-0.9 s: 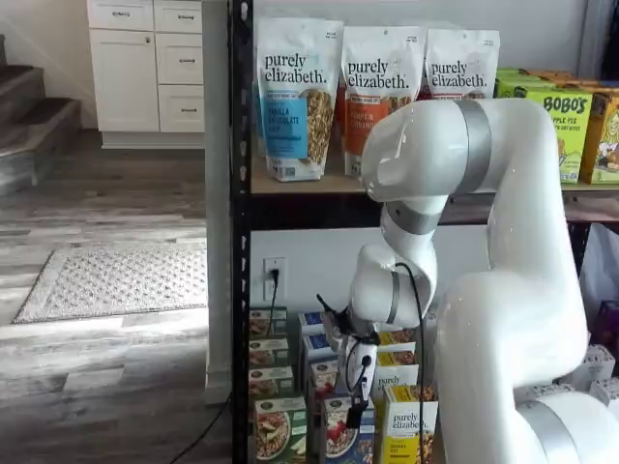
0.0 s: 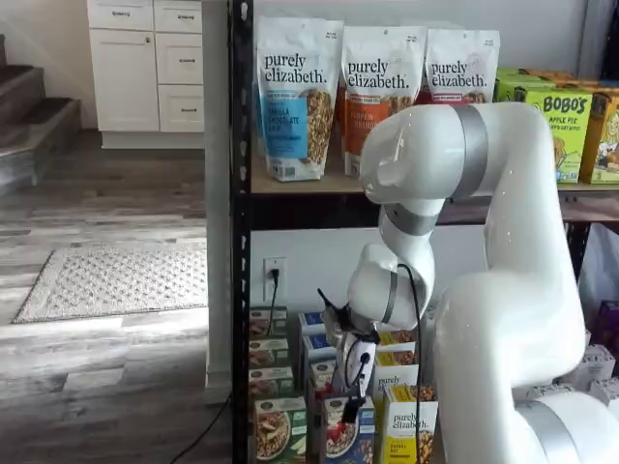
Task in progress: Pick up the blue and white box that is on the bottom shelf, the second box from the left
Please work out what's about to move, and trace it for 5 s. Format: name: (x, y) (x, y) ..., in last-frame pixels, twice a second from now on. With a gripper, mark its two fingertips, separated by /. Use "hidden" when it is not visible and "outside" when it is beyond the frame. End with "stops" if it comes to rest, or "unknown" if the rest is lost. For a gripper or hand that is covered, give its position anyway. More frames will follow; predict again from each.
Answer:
robot gripper: (348, 422)/(348, 412) (349, 423)/(349, 413) (348, 424)/(348, 414) (349, 424)/(349, 414) (351, 425)/(350, 415) (352, 428)/(351, 417) (354, 433)/(352, 420) (353, 434)/(352, 422) stops

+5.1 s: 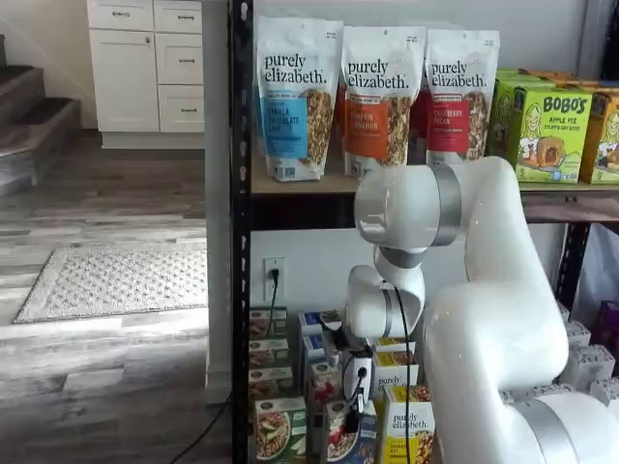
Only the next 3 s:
blue and white oatmeal box: (349, 439) (350, 441) (349, 443) (352, 447) (356, 449) (356, 435) (357, 420)
robot gripper: (351, 432)/(351, 426) (350, 434)/(350, 428) (349, 435)/(349, 430) (353, 438)/(353, 431) (359, 436)/(358, 429) (361, 415)/(360, 408) (362, 394)/(361, 388)

